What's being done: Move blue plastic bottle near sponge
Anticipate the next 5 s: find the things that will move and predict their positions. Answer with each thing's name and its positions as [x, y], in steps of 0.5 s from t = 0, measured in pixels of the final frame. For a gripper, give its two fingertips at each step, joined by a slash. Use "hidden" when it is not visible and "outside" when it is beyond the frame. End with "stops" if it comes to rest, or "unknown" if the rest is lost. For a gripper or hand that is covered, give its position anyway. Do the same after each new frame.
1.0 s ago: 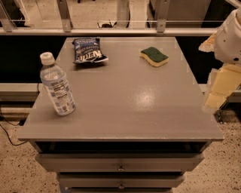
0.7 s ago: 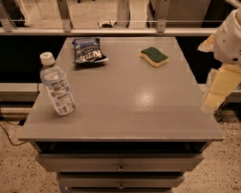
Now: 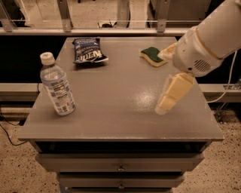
clear plastic bottle with blue label: [58, 85] [58, 85] [58, 85] [58, 85] [58, 85] [57, 85] [56, 85] [75, 74] [95, 64] [119, 54] [154, 42]
robot gripper with yellow fingers: [160, 112]/[159, 55] [117, 108]/[122, 58] [89, 109]/[98, 61] [68, 111]/[82, 66] [52, 112]/[69, 68] [43, 106]/[56, 72] [41, 96]/[50, 77] [61, 84]/[69, 66] [82, 74]/[90, 57] [106, 65]/[114, 48] [142, 54]/[148, 37]

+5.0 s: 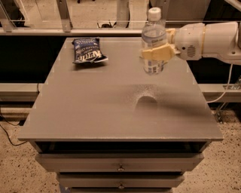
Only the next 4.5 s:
clear plastic bottle with blue label: [154, 42] [171, 39] [183, 39] [188, 42] [187, 44] [184, 45] [182, 45] stops
robot gripper with yellow fingers: [142, 54]/[148, 37] [158, 48]/[165, 33] [170, 47]/[178, 34] [174, 49]/[182, 36] [174, 49]/[182, 38] [172, 49]/[179, 40] [170, 50]/[178, 40] [169, 53]/[178, 40] [169, 59]/[180, 39] [187, 59]/[202, 33]

